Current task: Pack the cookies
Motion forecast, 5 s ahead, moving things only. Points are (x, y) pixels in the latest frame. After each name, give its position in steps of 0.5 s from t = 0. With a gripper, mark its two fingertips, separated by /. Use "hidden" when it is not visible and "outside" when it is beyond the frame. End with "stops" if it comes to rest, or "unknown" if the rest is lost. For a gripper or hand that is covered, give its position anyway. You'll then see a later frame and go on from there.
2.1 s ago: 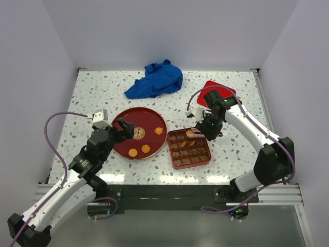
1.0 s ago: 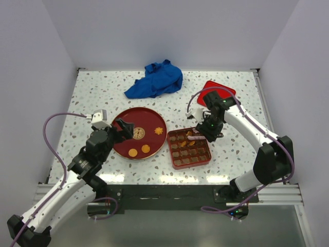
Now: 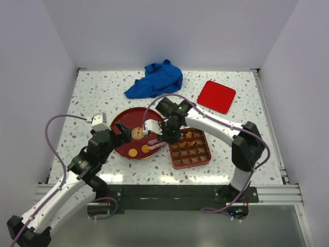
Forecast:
round orange cookie: (145, 149) (145, 149) (145, 149) (145, 149) (145, 149) (143, 146) (152, 141) (172, 141) (179, 143) (177, 142) (176, 143)
pink-tipped tongs: (165, 140) (160, 141) (159, 142) (158, 143) (157, 143) (157, 142) (166, 138) (187, 139) (193, 141) (191, 141) (190, 141)
robot's left gripper: (114, 133)/(130, 129) (110, 138)/(127, 132) (108, 139)/(124, 133) (108, 139)/(124, 133) (108, 139)/(124, 133) (108, 139)/(125, 132) (110, 138)/(126, 132) (113, 137)/(129, 131) stops
robot's right gripper: (171, 143)/(170, 138) (166, 141)/(165, 135) (165, 143)/(163, 137) (164, 145)/(163, 139) (164, 145)/(163, 139) (162, 143)/(161, 138) (175, 140)/(175, 134) (196, 143)/(197, 138) (200, 147)/(201, 141) (197, 146)/(198, 140) (196, 146)/(196, 141)

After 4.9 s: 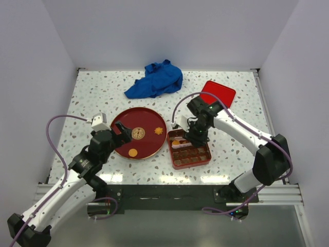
round orange cookie: (133, 152) (133, 152) (133, 152) (133, 152) (133, 152) (133, 152) (132, 152) (132, 151) (131, 151) (131, 150) (137, 146)
pink-tipped tongs: (190, 141) (190, 141) (189, 140) (183, 136) (164, 140) (153, 141) (148, 143) (146, 142) (145, 142) (145, 141) (153, 140)
robot's left gripper: (114, 135)/(130, 130) (114, 135)/(130, 129) (114, 135)/(130, 129) (114, 135)/(130, 129) (110, 134)/(126, 129) (104, 137)/(121, 131) stops
robot's right gripper: (196, 146)/(197, 141) (195, 146)/(196, 141) (195, 147)/(196, 140) (190, 139)/(191, 134) (170, 142)/(169, 137) (158, 141)/(156, 136) (155, 143)/(152, 138) (152, 143)/(149, 138) (151, 144)/(149, 139) (151, 143)/(149, 138) (160, 141)/(159, 136)

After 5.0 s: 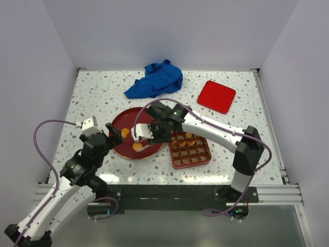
round orange cookie: (137, 146) (164, 140) (181, 149) (180, 151) (179, 150) (177, 152) stops
pink-tipped tongs: (153, 140) (179, 137) (196, 147) (196, 147) (194, 147) (193, 147) (192, 148) (192, 148) (186, 138) (165, 134) (150, 132)
robot's left gripper: (102, 137)/(119, 131) (107, 134)/(124, 128) (111, 133)/(128, 127) (111, 133)/(128, 128) (111, 133)/(128, 128) (111, 134)/(128, 129) (111, 134)/(128, 129) (111, 134)/(128, 129) (111, 134)/(128, 129) (108, 135)/(124, 129) (101, 139)/(118, 132)
robot's right gripper: (160, 141)/(159, 136) (187, 139)/(186, 134) (204, 150)/(204, 144) (203, 151)/(202, 145) (201, 150)/(200, 144) (199, 151)/(199, 145) (198, 151)/(198, 145) (198, 152)/(198, 145) (193, 143)/(193, 136) (163, 138)/(163, 131) (150, 134)/(150, 128)

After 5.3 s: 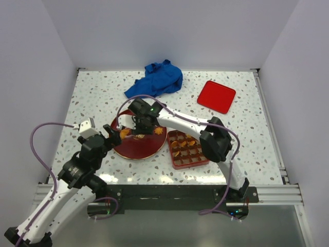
orange ridged cookie: (123, 135) (123, 135) (122, 135) (122, 135) (129, 138) (148, 139) (172, 142) (183, 147) (185, 149) stops
pink-tipped tongs: (141, 131) (138, 132) (137, 133) (136, 133) (144, 136) (164, 137) (188, 141) (198, 146) (200, 147) (200, 148) (195, 143)
robot's left gripper: (101, 139)/(118, 132) (97, 138)/(114, 131) (96, 138)/(113, 130) (95, 138)/(112, 130) (95, 137)/(112, 129) (99, 136)/(115, 128) (105, 134)/(122, 127) (109, 131)/(125, 125) stops
robot's right gripper: (146, 133)/(145, 127) (143, 134)/(142, 128) (142, 134)/(142, 128) (142, 135)/(141, 130) (149, 138)/(148, 133) (168, 142)/(168, 137) (194, 142)/(194, 136) (209, 151)/(209, 146) (207, 151)/(207, 146) (207, 154)/(208, 147) (202, 149)/(203, 143)

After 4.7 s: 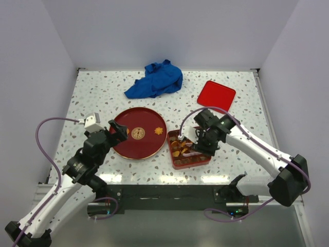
pink-tipped tongs: (199, 149) (190, 137) (160, 133) (143, 130) (139, 132) (139, 131) (139, 131) (138, 131) (137, 131) (138, 131) (140, 133)
robot's left gripper: (109, 133)/(125, 127) (109, 133)/(125, 126) (106, 134)/(122, 127) (99, 136)/(116, 129) stops
robot's right gripper: (206, 154)/(207, 147) (196, 142)/(197, 136) (162, 135)/(162, 130) (147, 131)/(147, 126) (143, 134)/(143, 128) (143, 133)/(143, 127) (143, 133)/(143, 126) (142, 134)/(142, 128) (142, 135)/(143, 129) (142, 135)/(143, 129) (145, 136)/(145, 130)

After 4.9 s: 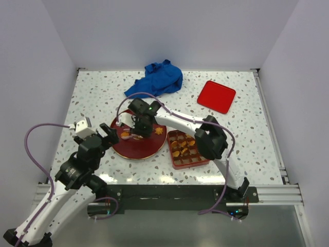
round orange cookie: (125, 135) (131, 135) (160, 135) (185, 142) (194, 147) (194, 149) stops
pink-tipped tongs: (139, 133) (146, 133) (176, 135) (201, 143) (210, 149) (209, 149) (209, 150) (206, 145) (192, 135) (170, 125) (171, 124)
robot's left gripper: (98, 137)/(114, 130) (98, 137)/(115, 130) (102, 133)/(119, 127) (109, 130)/(126, 124) (111, 129)/(128, 124) (111, 130)/(128, 125) (111, 130)/(127, 125) (111, 130)/(127, 125) (111, 130)/(127, 125) (106, 135)/(121, 129) (104, 137)/(120, 130)
robot's right gripper: (144, 136)/(145, 131) (153, 136)/(153, 130) (181, 137)/(181, 131) (211, 148)/(212, 142) (218, 156)/(220, 150) (216, 155)/(217, 149) (215, 155)/(217, 149) (214, 152)/(216, 146) (190, 135)/(191, 130) (176, 128)/(176, 123) (176, 127)/(176, 121)

